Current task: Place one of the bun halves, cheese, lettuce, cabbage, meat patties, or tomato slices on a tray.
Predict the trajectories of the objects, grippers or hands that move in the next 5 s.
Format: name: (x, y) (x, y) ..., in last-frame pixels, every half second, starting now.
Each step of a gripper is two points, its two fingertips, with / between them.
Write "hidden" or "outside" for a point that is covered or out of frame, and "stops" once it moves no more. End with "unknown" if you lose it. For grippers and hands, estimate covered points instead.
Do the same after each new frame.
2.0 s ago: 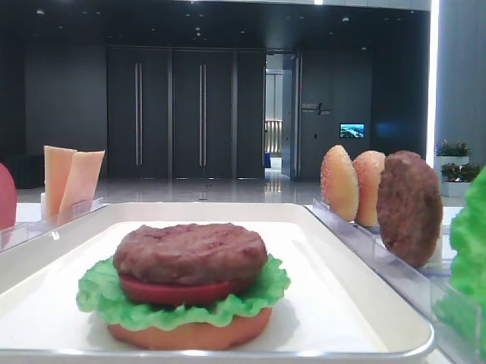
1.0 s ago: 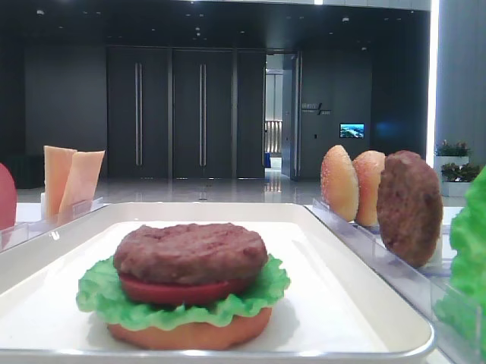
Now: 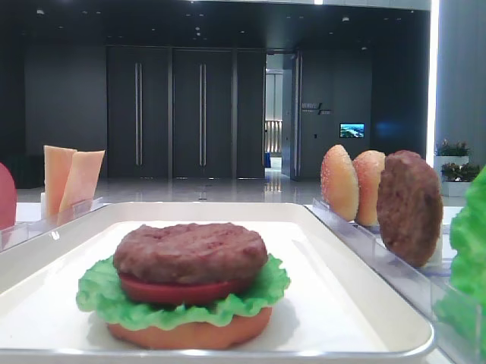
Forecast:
black robot gripper: outside outside outside outside (6, 98)/(20, 100) (38, 114)/(84, 115) (54, 136)/(101, 138) (62, 144)/(109, 145) (66, 147)/(114, 147) (75, 138)/(121, 137) (69, 164)/(119, 166)

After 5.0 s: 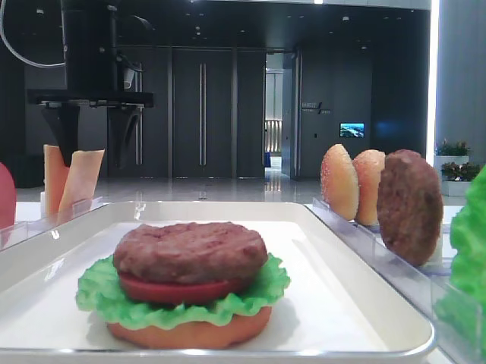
orange cheese slice: (80, 187) (80, 188) (81, 193) (81, 193) (81, 193) (82, 194) (84, 191) (87, 166) (90, 141) (119, 81) (146, 53)
black robot gripper: (68, 166)/(119, 168) (84, 166)/(106, 168) (86, 168)/(109, 167) (86, 169)/(109, 167) (87, 177)/(110, 176) (88, 182)/(110, 183) (96, 177)/(103, 178) (93, 148)/(100, 150) (91, 119)/(97, 122) (111, 59)/(119, 60) (133, 29)/(144, 27)

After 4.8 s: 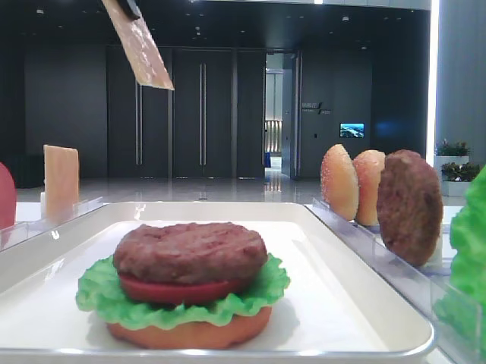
orange cheese slice: (139, 41) (158, 71) (176, 101) (195, 131) (203, 163) (200, 185) (194, 196) (188, 202) (185, 207) (182, 212) (179, 219)
black robot gripper: (125, 20)/(136, 18) (145, 44)/(155, 40) (164, 68)/(174, 62) (181, 94)/(191, 87) (185, 123)/(196, 117) (182, 147)/(192, 140) (176, 159)/(187, 153) (170, 168)/(182, 162) (167, 173)/(179, 167) (165, 179)/(177, 171) (152, 191)/(181, 166)

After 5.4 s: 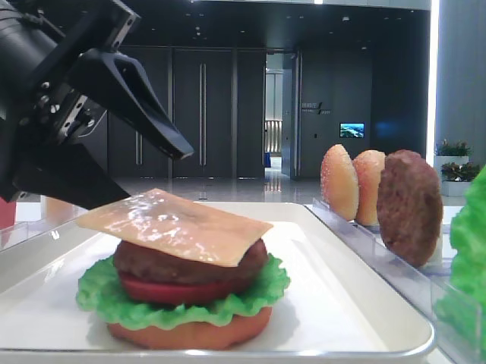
black robot gripper: (133, 206)/(189, 153) (130, 201)/(183, 141) (95, 187)/(150, 128) outside outside outside outside outside outside outside outside

